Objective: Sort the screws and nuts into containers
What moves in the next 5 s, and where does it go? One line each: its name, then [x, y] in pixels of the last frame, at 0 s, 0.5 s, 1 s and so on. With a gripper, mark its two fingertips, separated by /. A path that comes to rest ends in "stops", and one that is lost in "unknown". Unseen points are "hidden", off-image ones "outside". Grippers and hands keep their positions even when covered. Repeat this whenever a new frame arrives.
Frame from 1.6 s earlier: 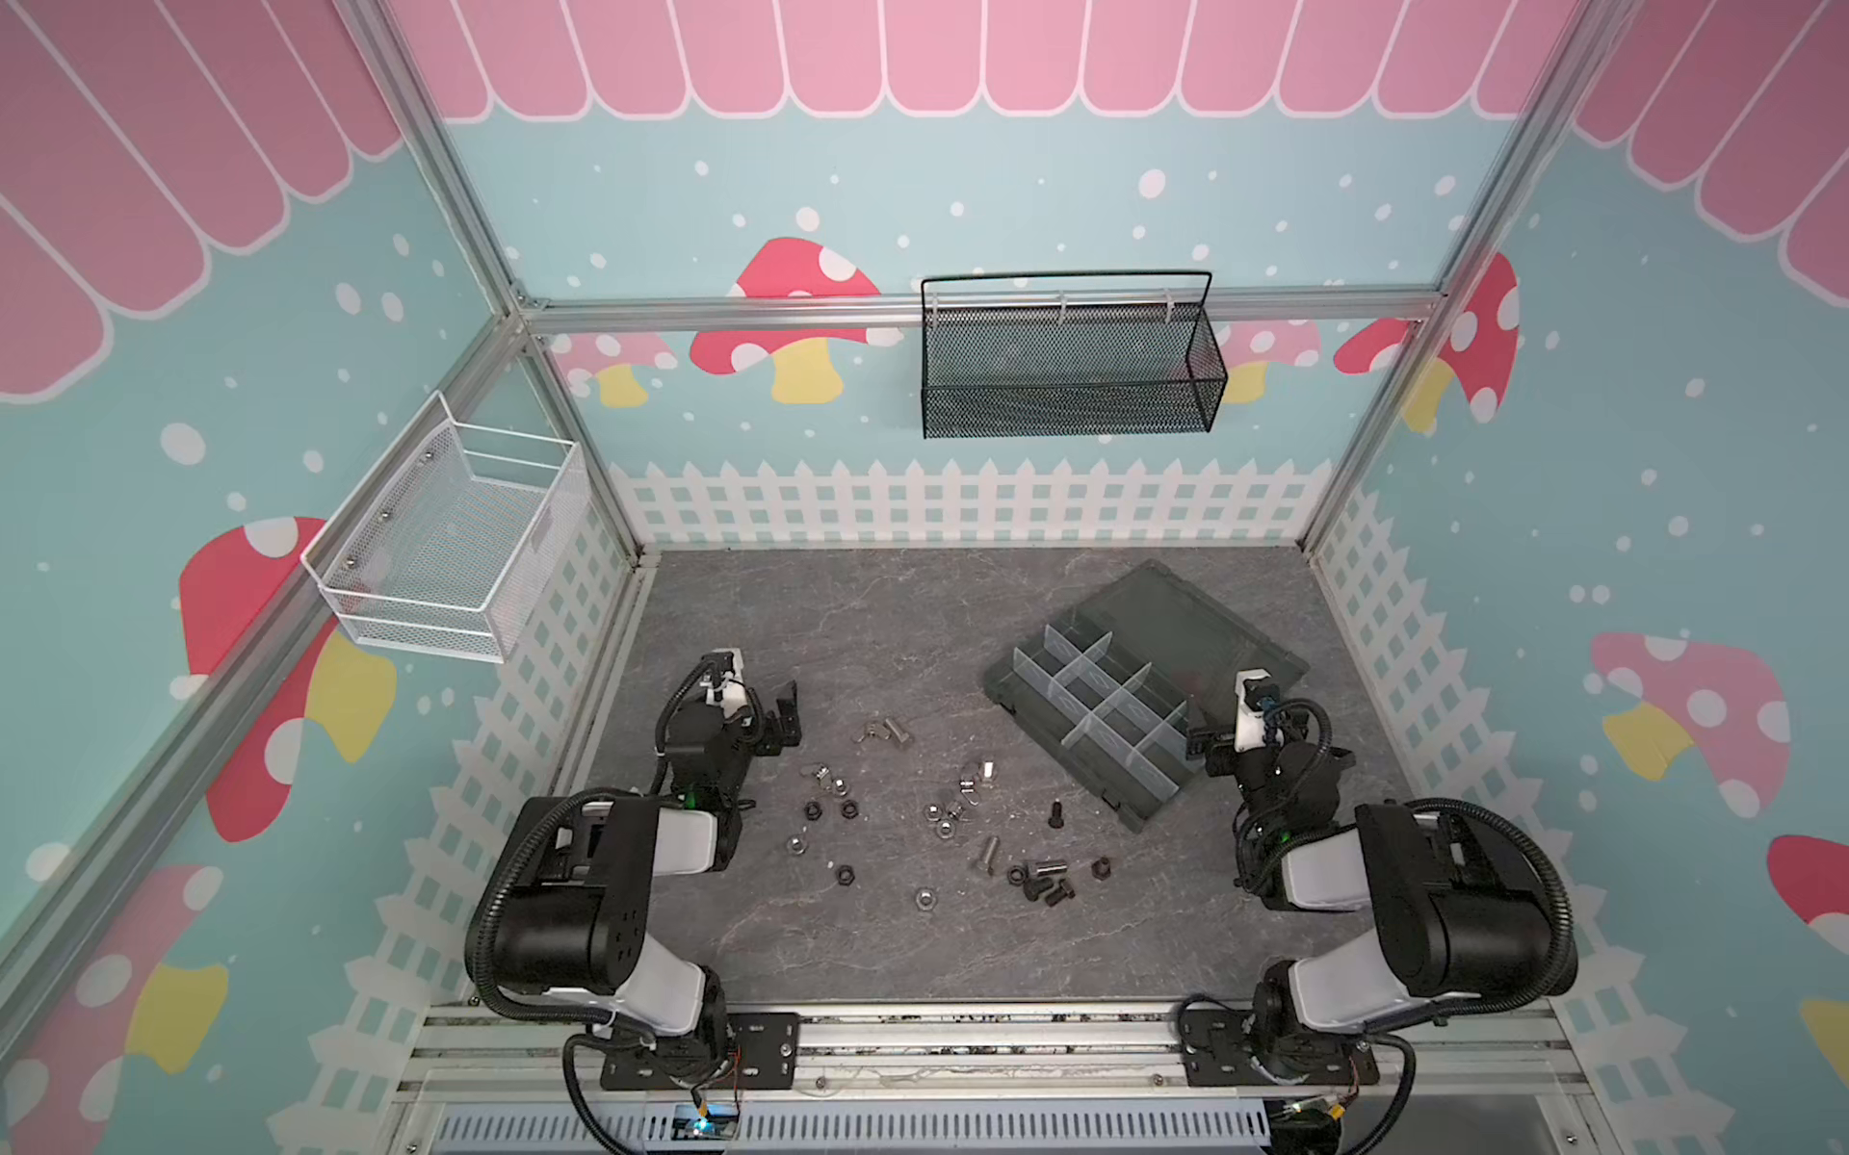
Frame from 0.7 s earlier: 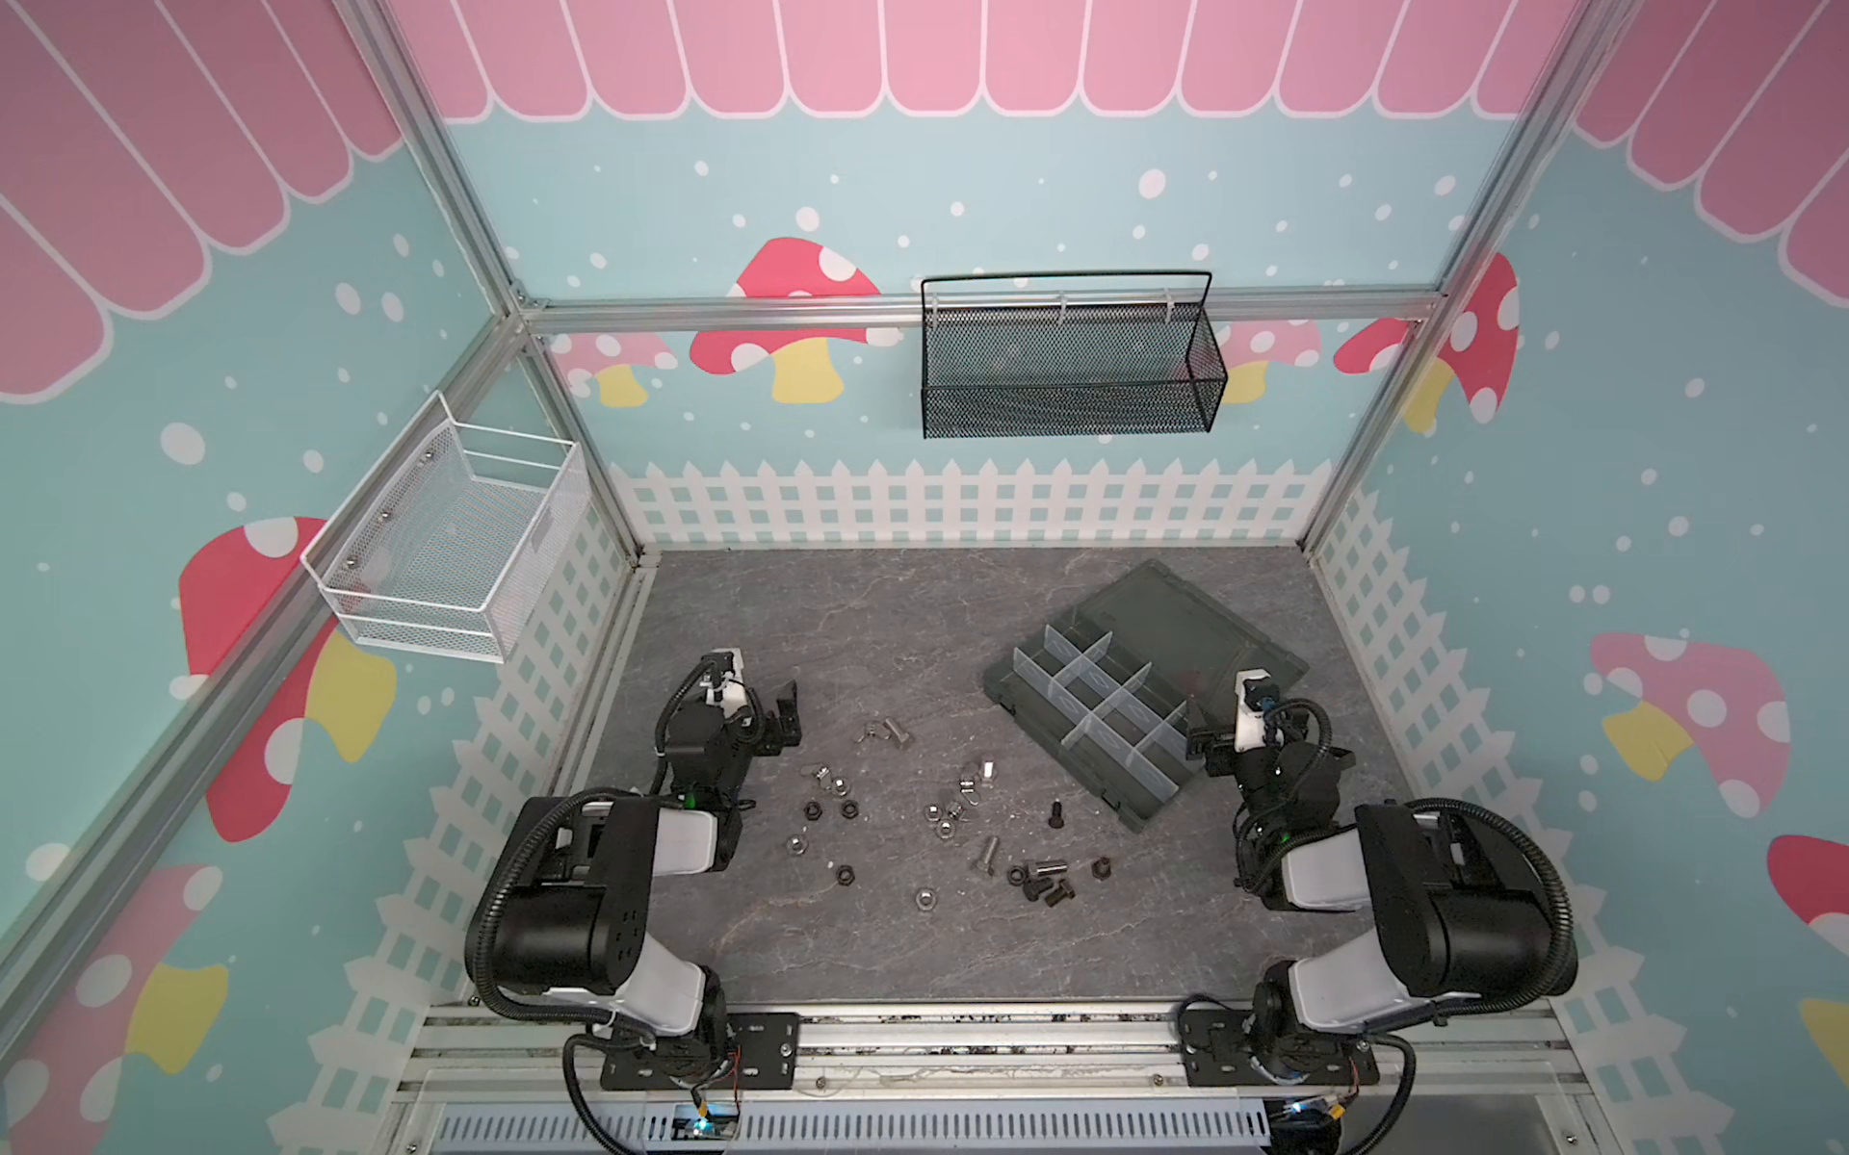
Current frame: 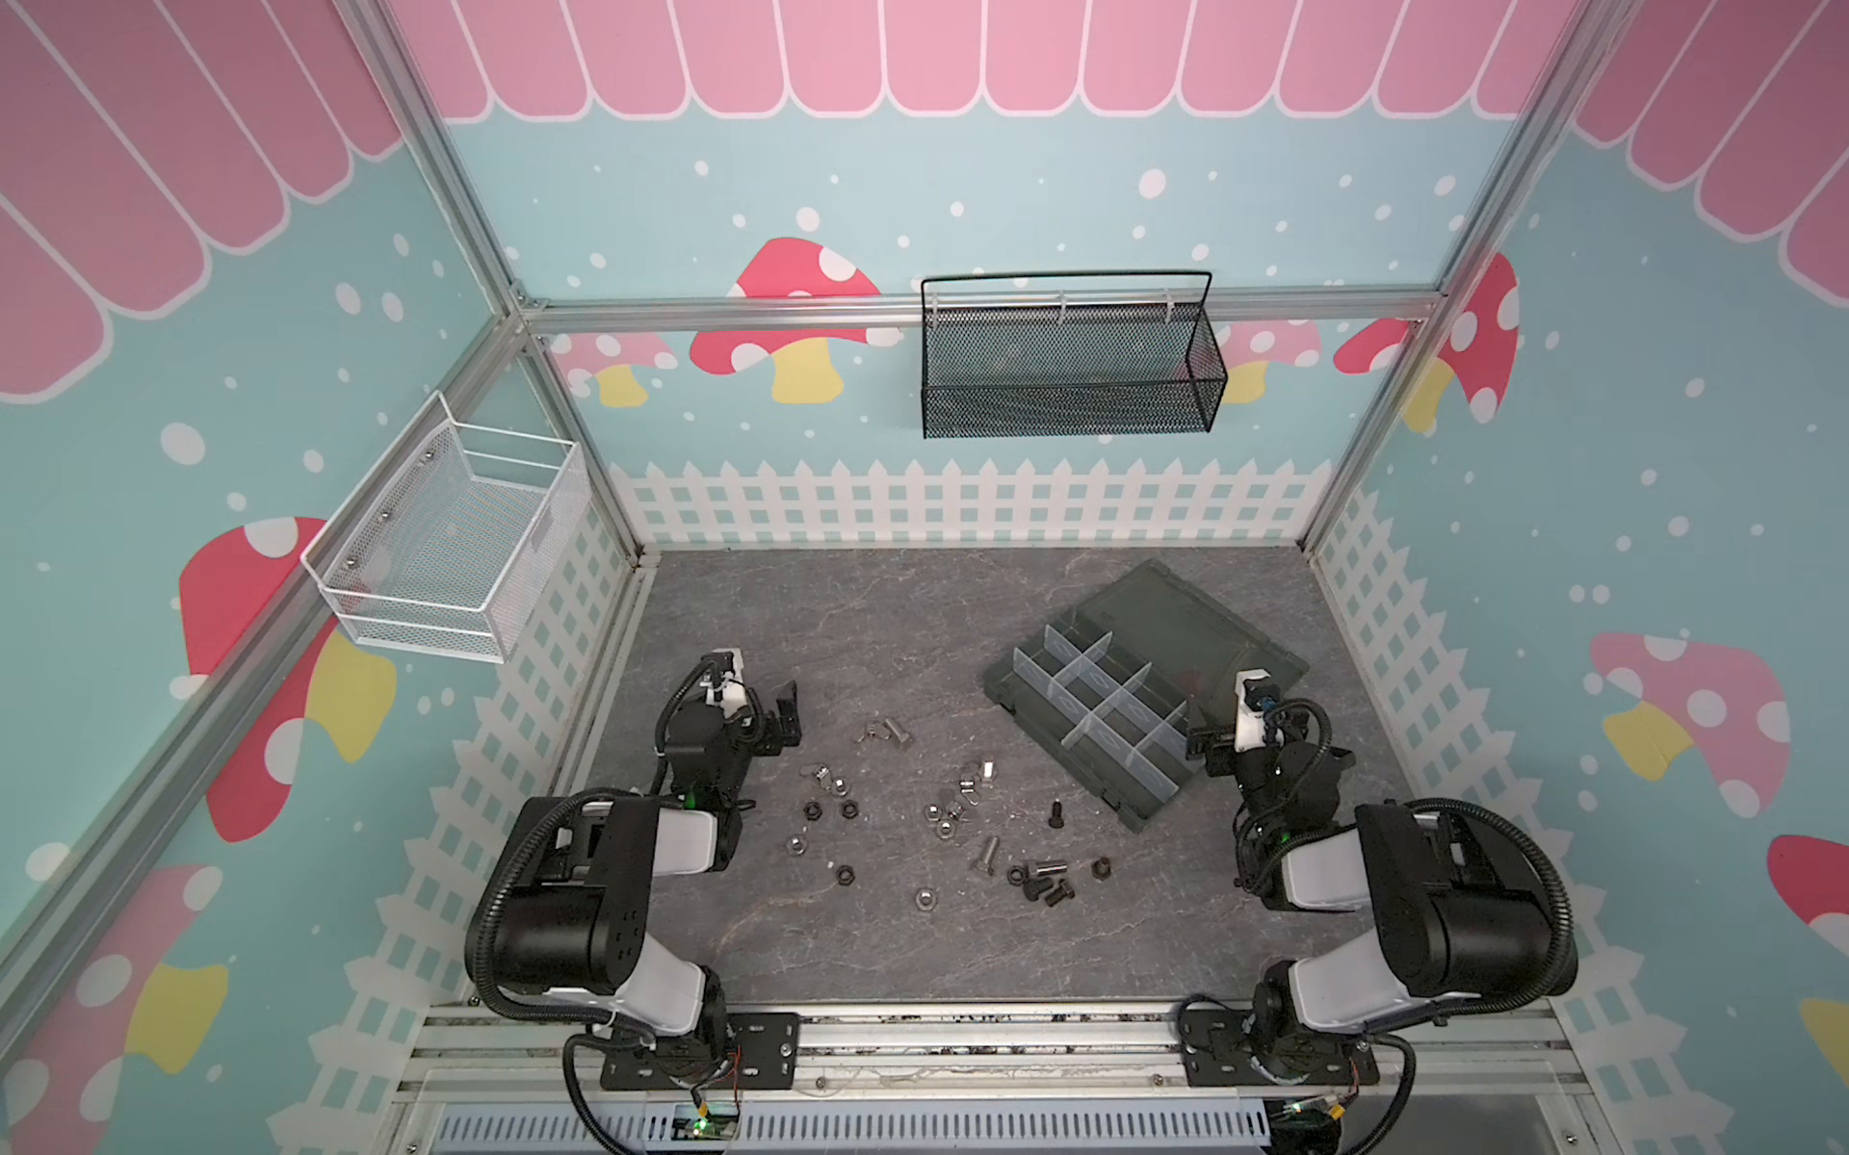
robot's left gripper: [725, 686]/[793, 685] [725, 686]/[793, 685] [724, 682]/[792, 682] [702, 670]/[776, 665] [739, 699]/[811, 691] [754, 722]/[821, 706] stops
robot's right gripper: [1191, 698]/[1263, 690] [1191, 698]/[1263, 690] [1192, 697]/[1264, 690] [1224, 653]/[1300, 660] [1139, 682]/[1212, 682] [1020, 730]/[1079, 718] [969, 755]/[1004, 747] [981, 769]/[998, 765] [981, 763]/[992, 761] [996, 753]/[1006, 750] [1084, 753]/[1095, 750]

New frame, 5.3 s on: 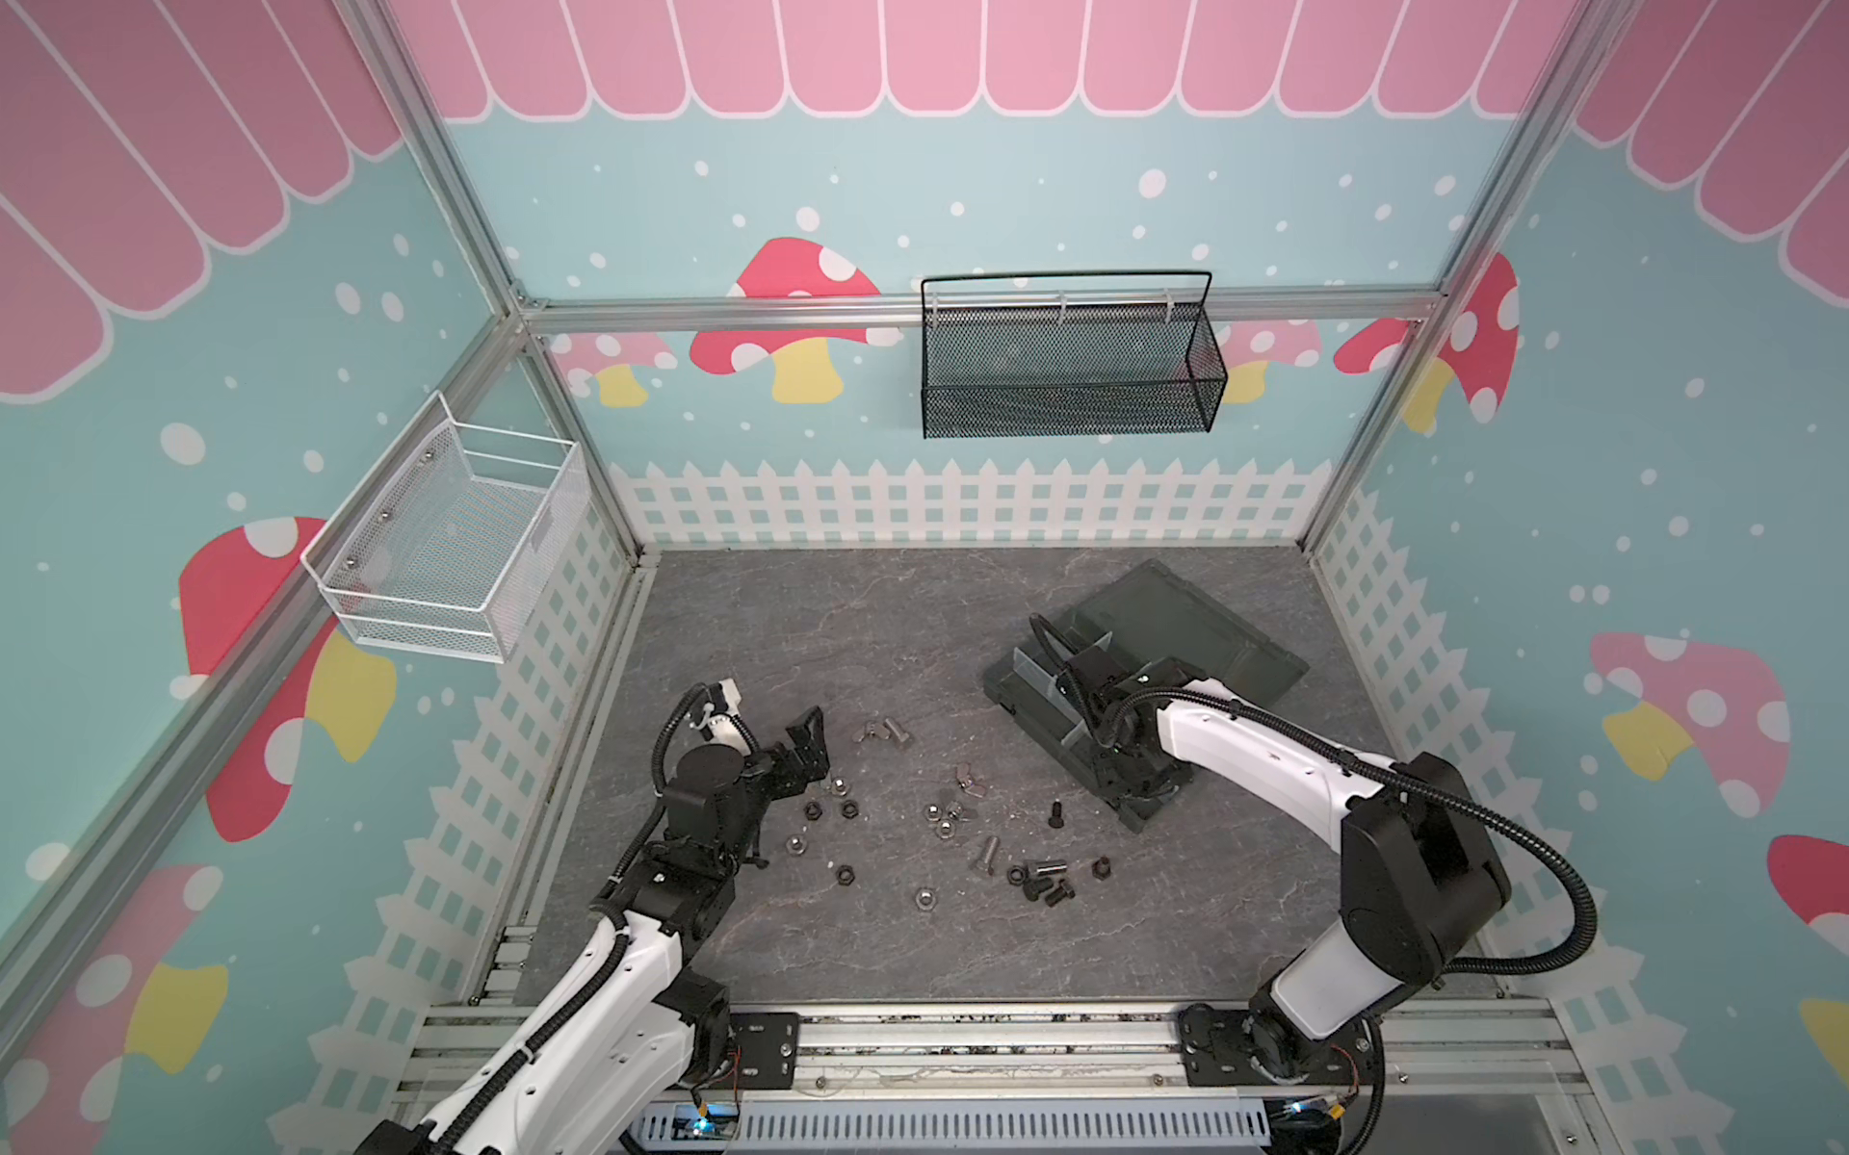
robot's right gripper: [1137, 786]/[1148, 784] [1146, 798]/[1157, 795] [1122, 782]/[1150, 774] [1101, 762]/[1126, 756] [1009, 814]/[1036, 802] [968, 869]/[1006, 854] [965, 881]/[1004, 866] [961, 882]/[996, 864] [966, 881]/[992, 863] [972, 872]/[987, 862] [980, 857]/[996, 847]

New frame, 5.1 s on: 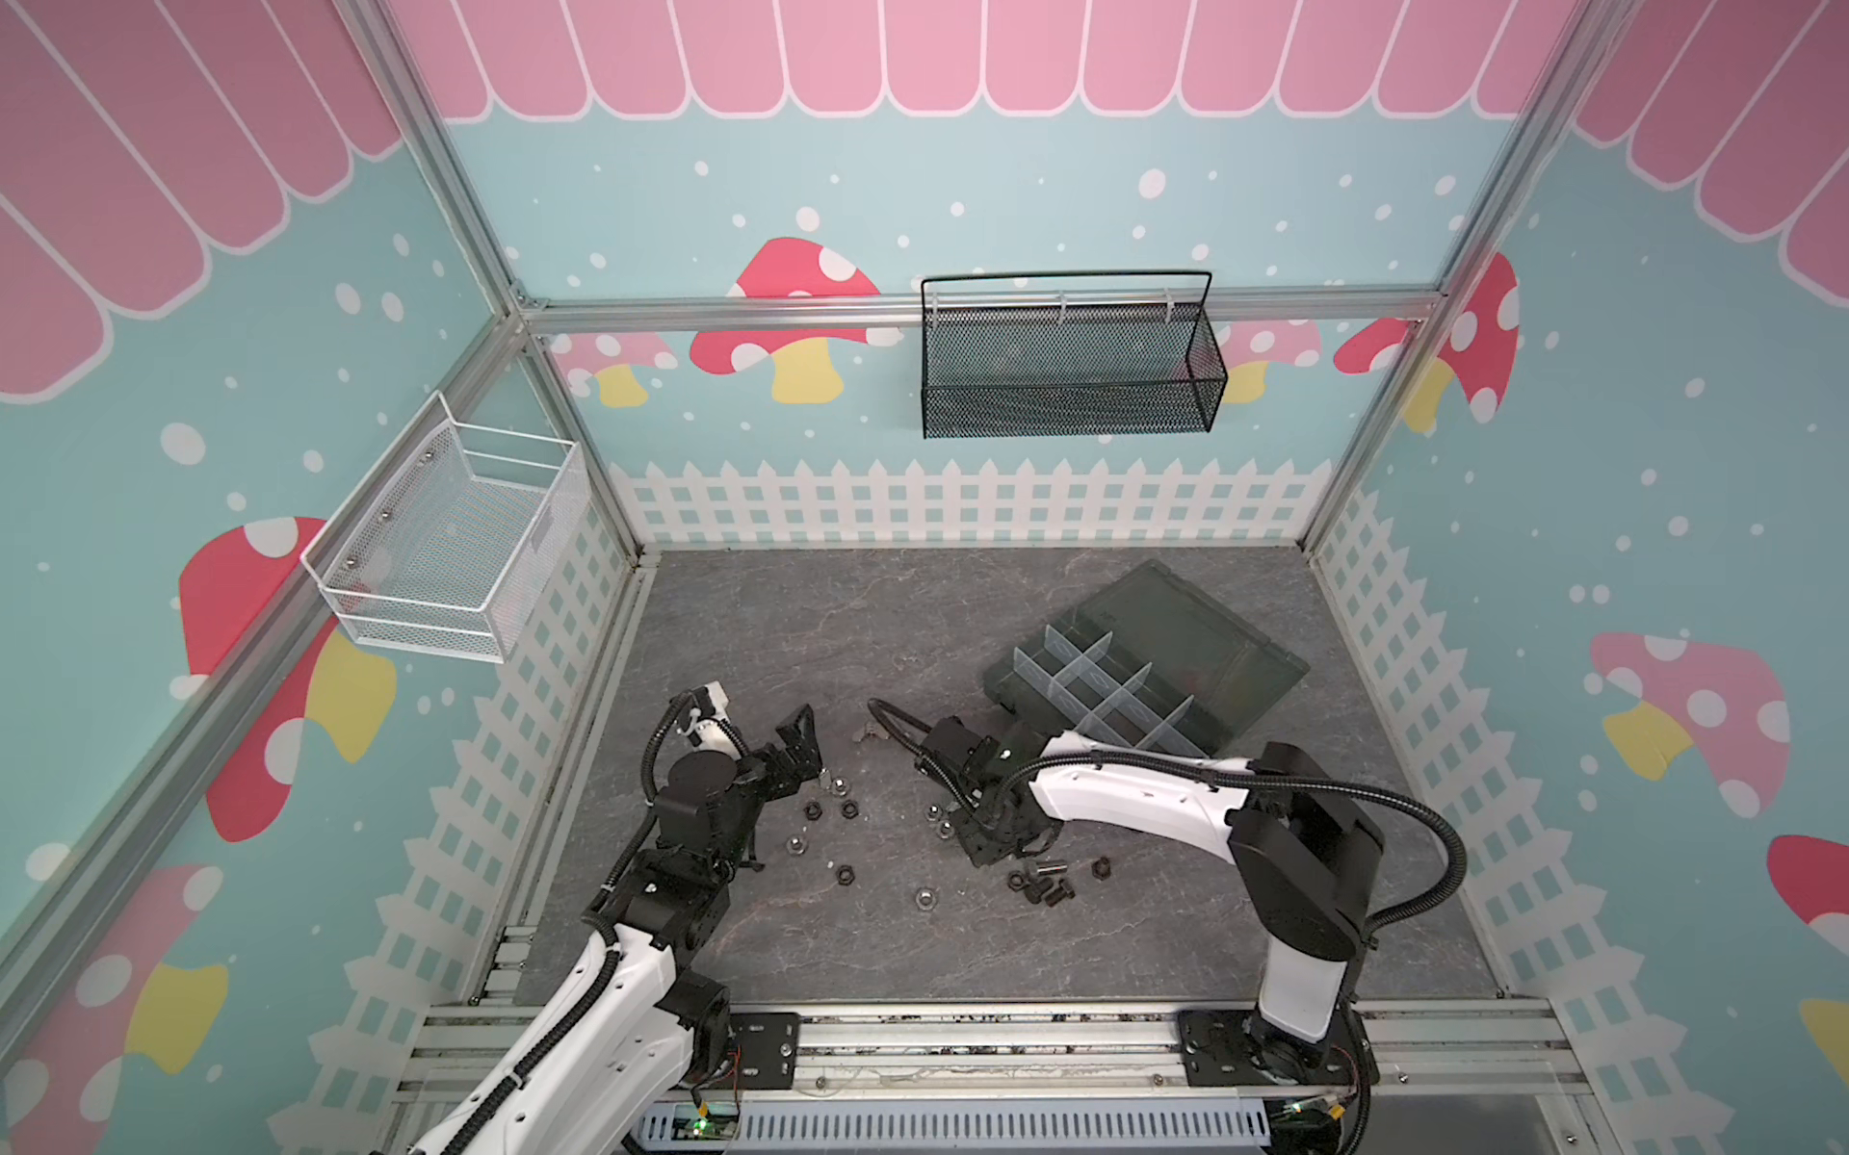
robot's right gripper: [987, 843]/[1004, 834] [1088, 804]/[1107, 800] [1126, 793]/[1145, 790] [1137, 795]/[1156, 792] [1127, 793]/[1155, 787] [1115, 784]/[1143, 778] [1050, 794]/[1076, 783] [1040, 845]/[1067, 830] [1041, 877]/[1070, 860] [1040, 875]/[1069, 857] [1035, 862]/[1060, 847]

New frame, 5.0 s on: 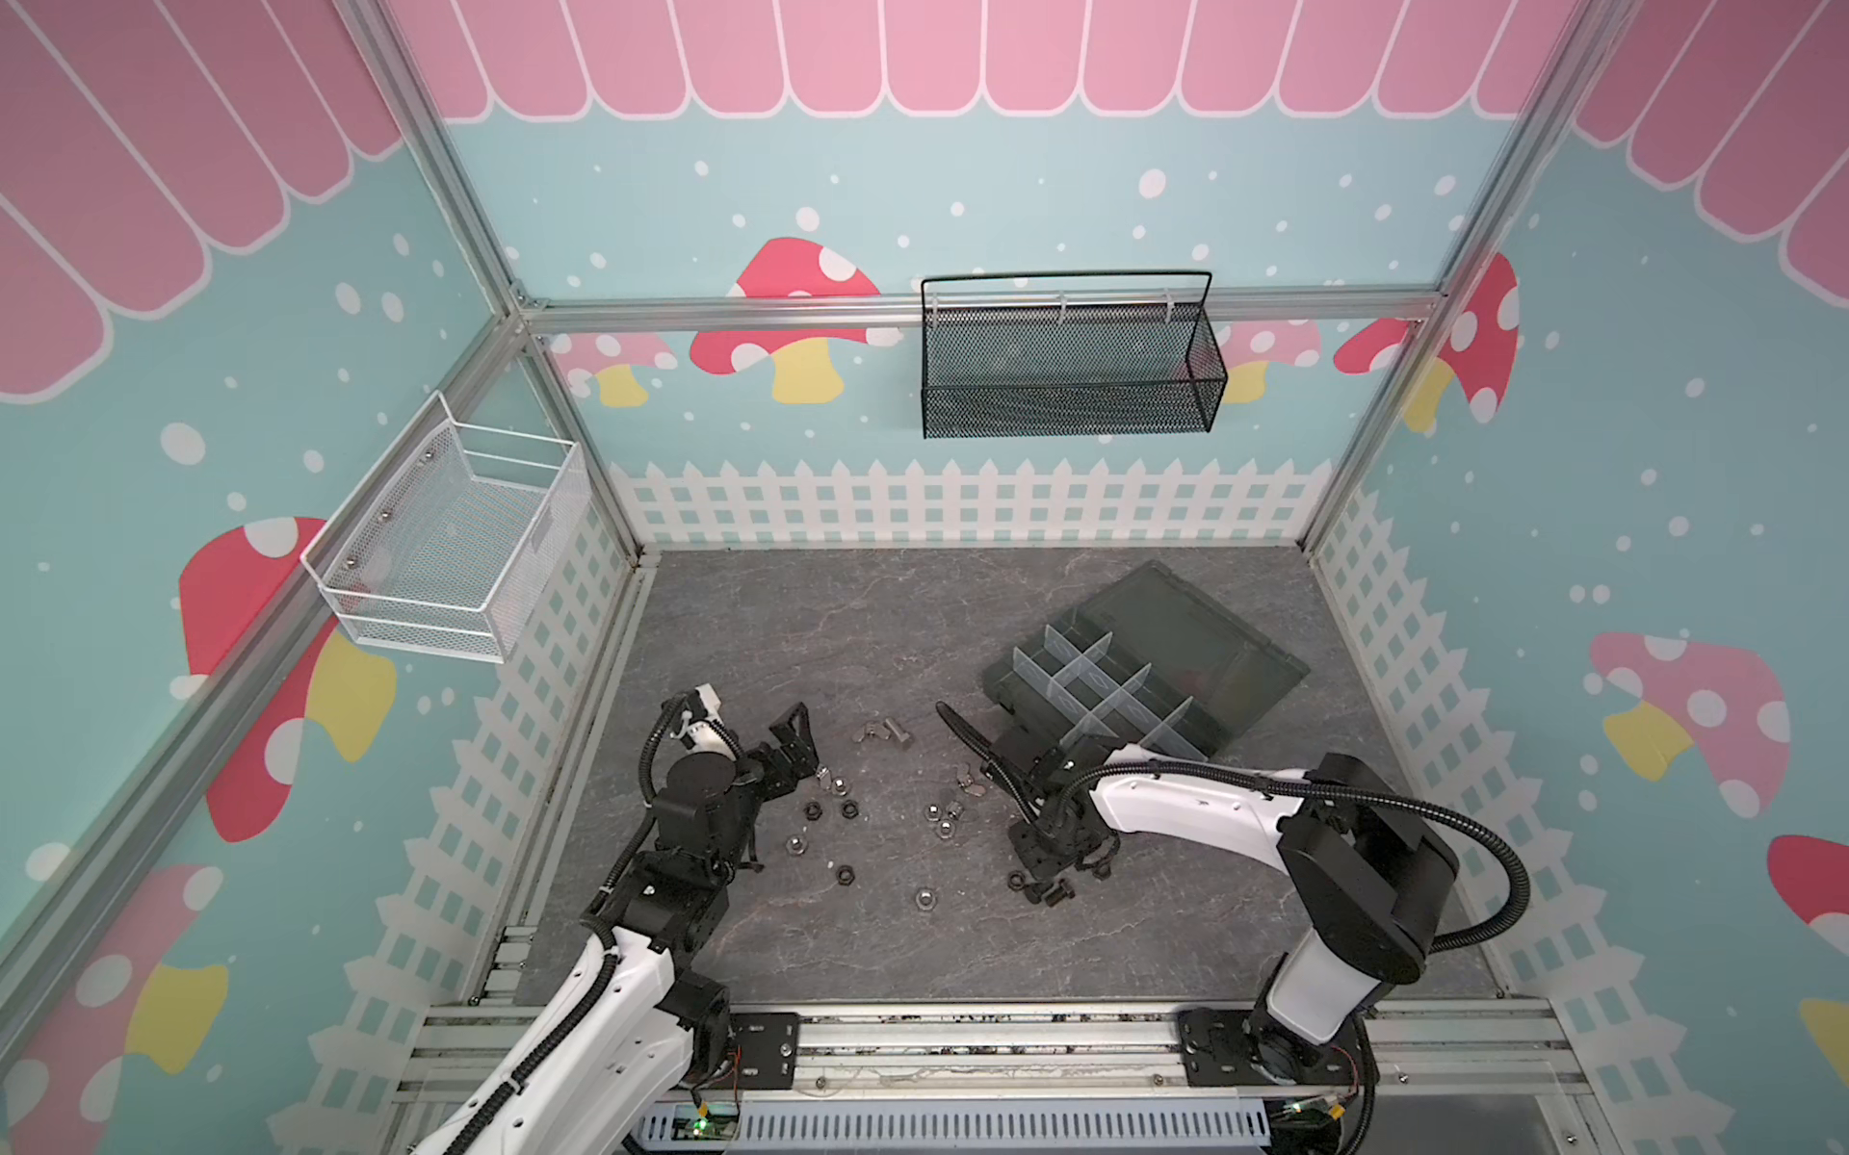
robot's right gripper: [1035, 862]/[1060, 847] [1037, 853]/[1047, 847] [1032, 847]/[1041, 842] [1059, 766]/[1069, 763] [1096, 752]/[1105, 749] [1092, 762]/[1108, 756] [1083, 732]/[1106, 724] [943, 709]/[970, 693] [893, 736]/[921, 716] [892, 749]/[916, 732] [895, 747]/[913, 734]

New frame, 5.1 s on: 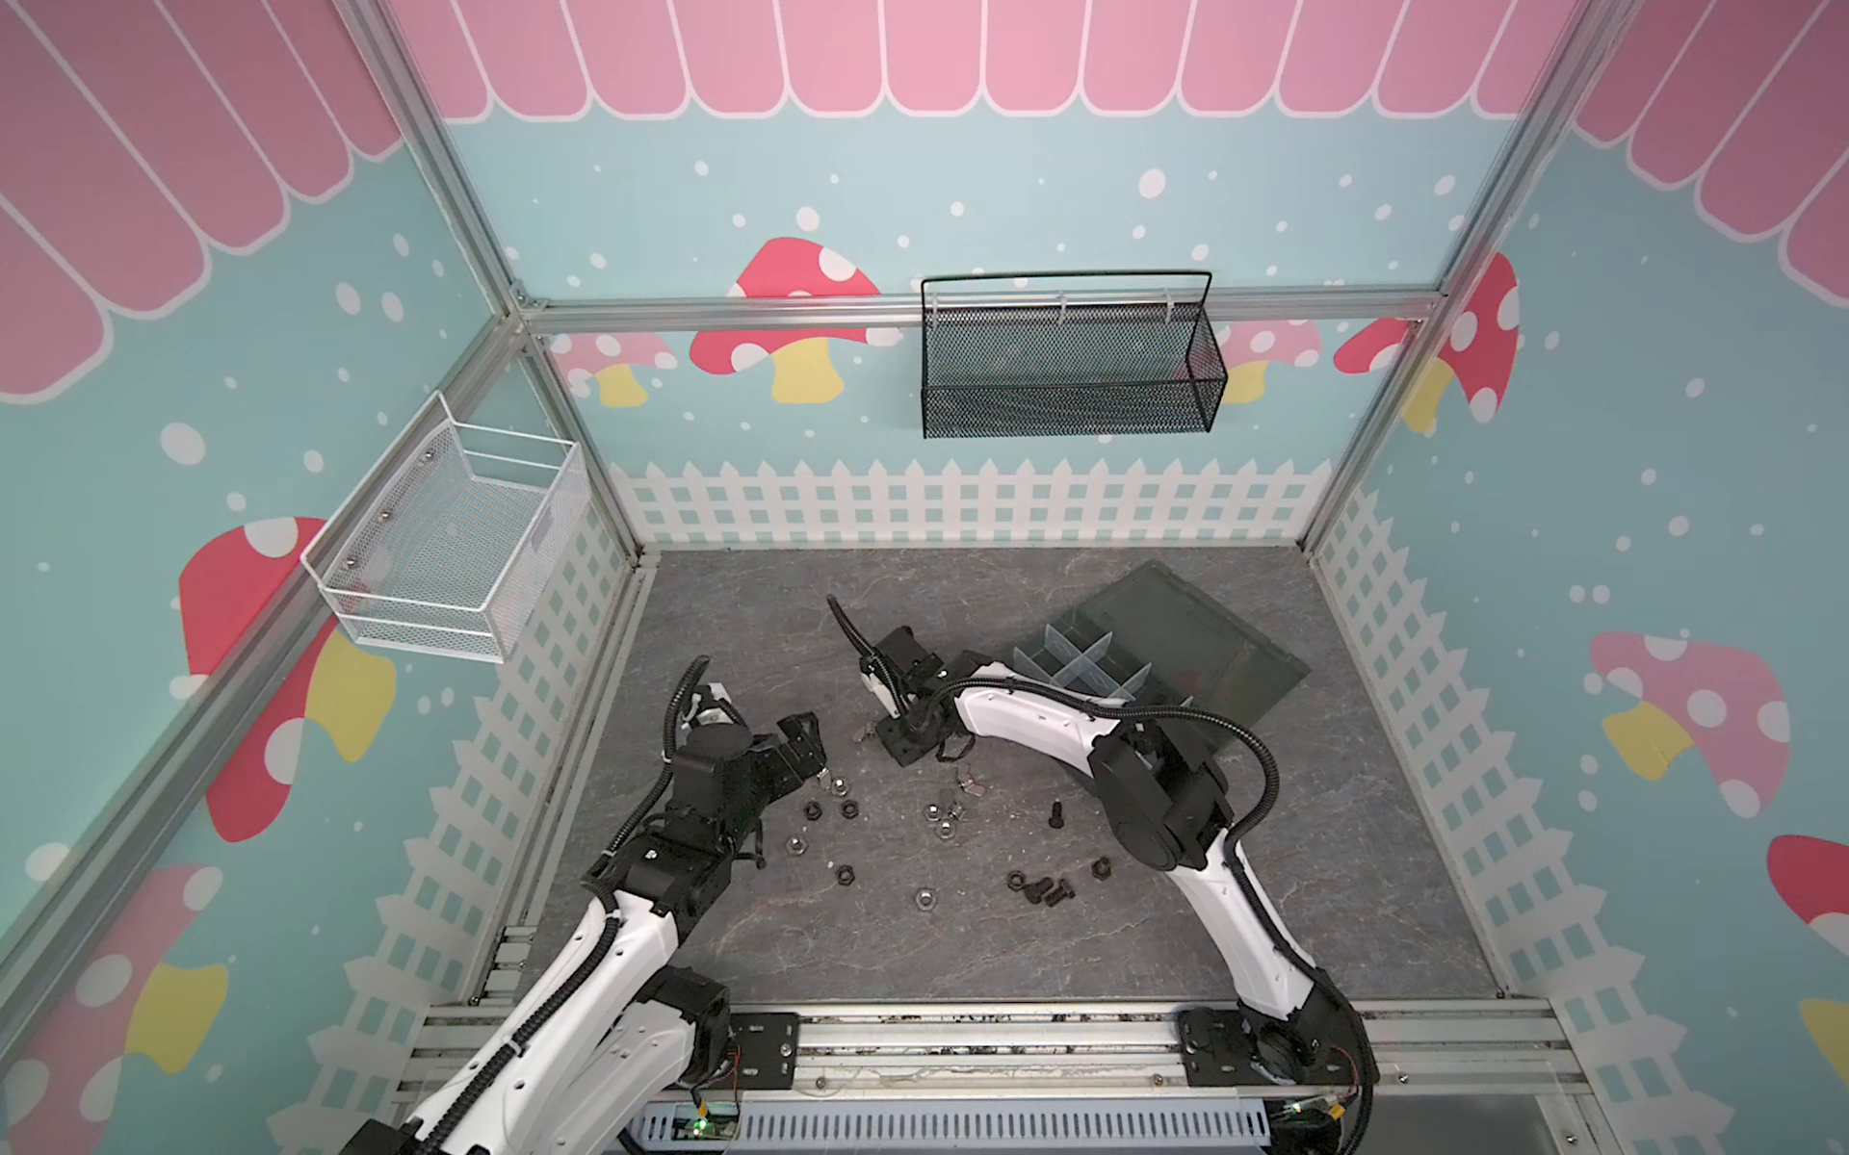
robot's right gripper: [897, 745]/[911, 735] [928, 755]/[942, 746] [1004, 722]/[1020, 716] [1104, 763]/[1121, 761] [1097, 772]/[1113, 769] [1089, 763]/[1109, 760] [1087, 752]/[1112, 747] [1074, 756]/[1101, 749] [1085, 815]/[1114, 809] [1096, 858]/[1128, 854] [1093, 870]/[1123, 866]

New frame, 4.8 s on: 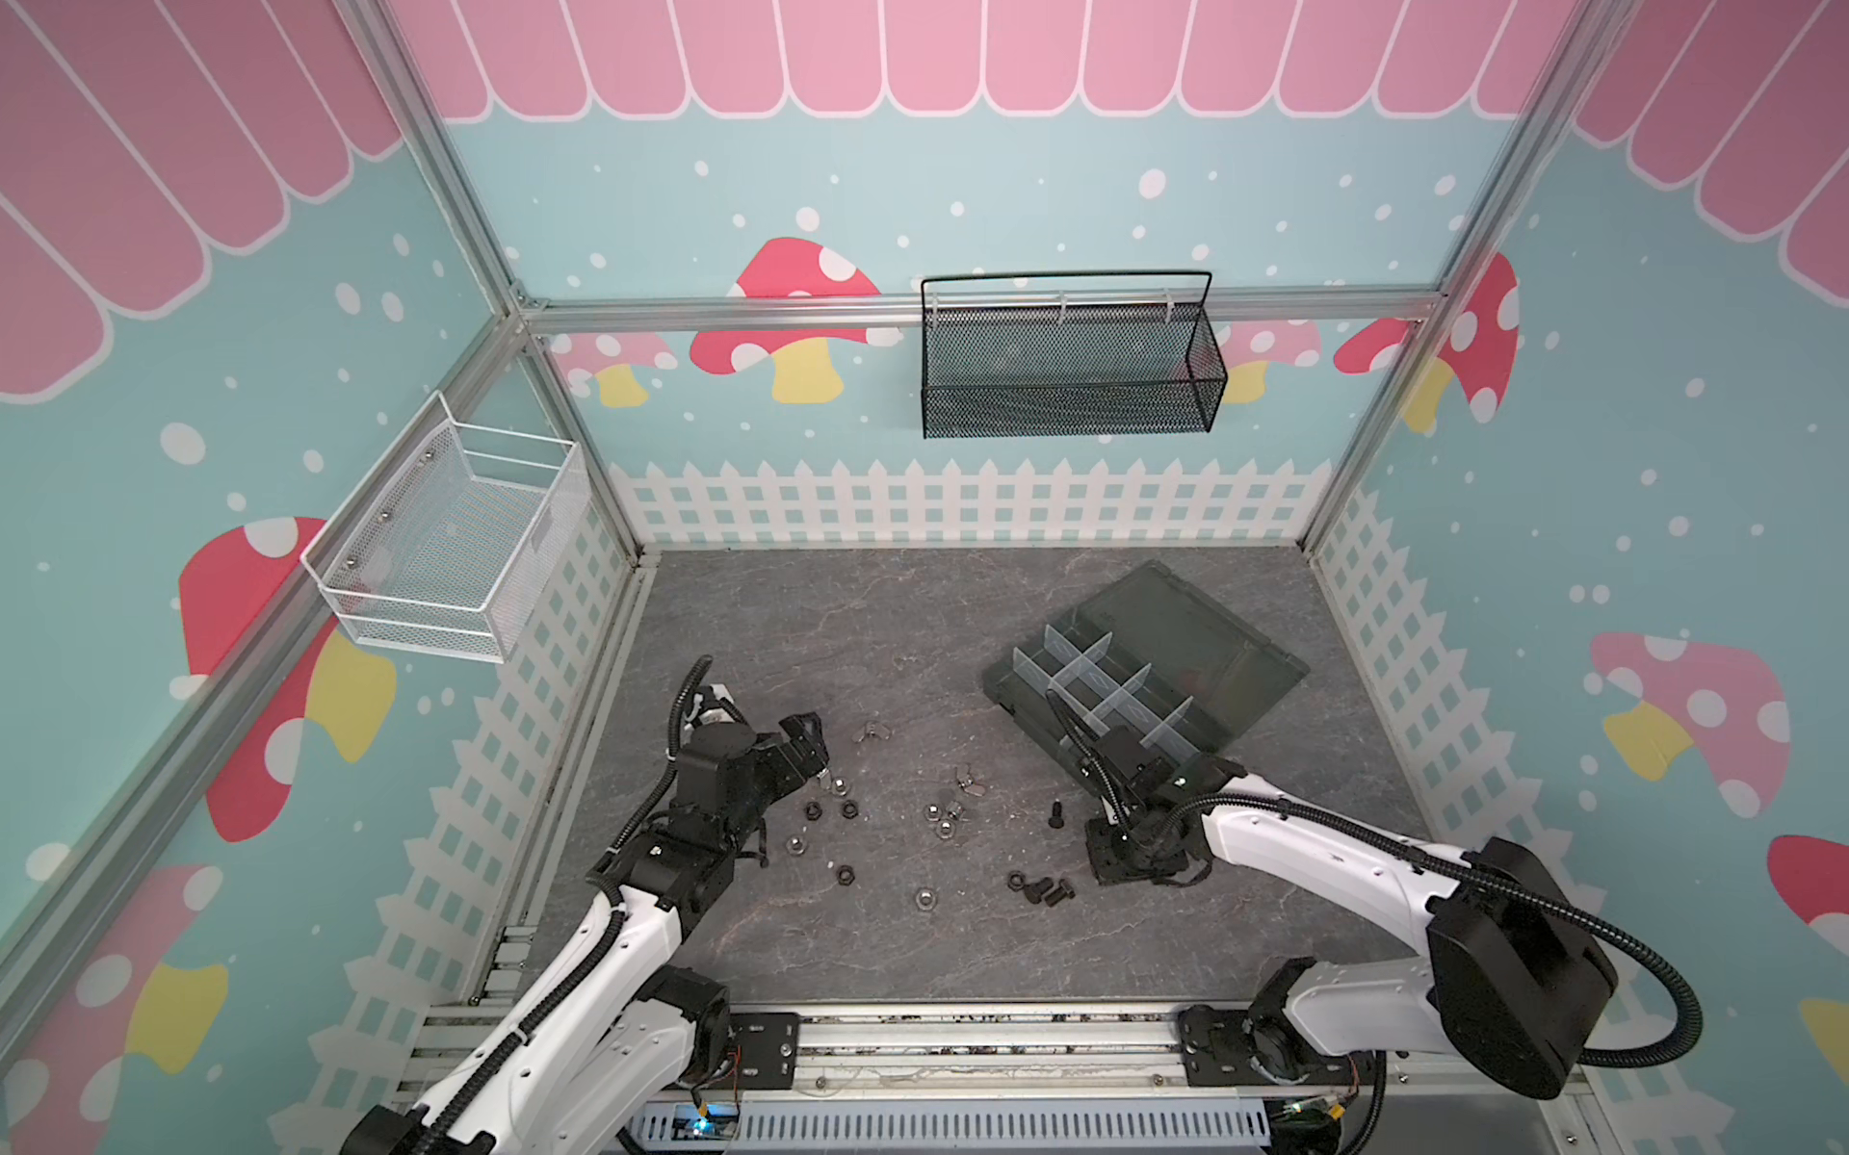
robot's right gripper: [1094, 868]/[1126, 865] [1092, 866]/[1116, 863] [1097, 865]/[1104, 864] [1074, 768]/[1081, 768] [1052, 685]/[1059, 685] [1022, 681]/[1028, 681] [1015, 686]/[1025, 686] [1013, 682]/[1030, 680] [1024, 700]/[1042, 698] [1045, 828]/[1073, 825] [1049, 879]/[1087, 877]

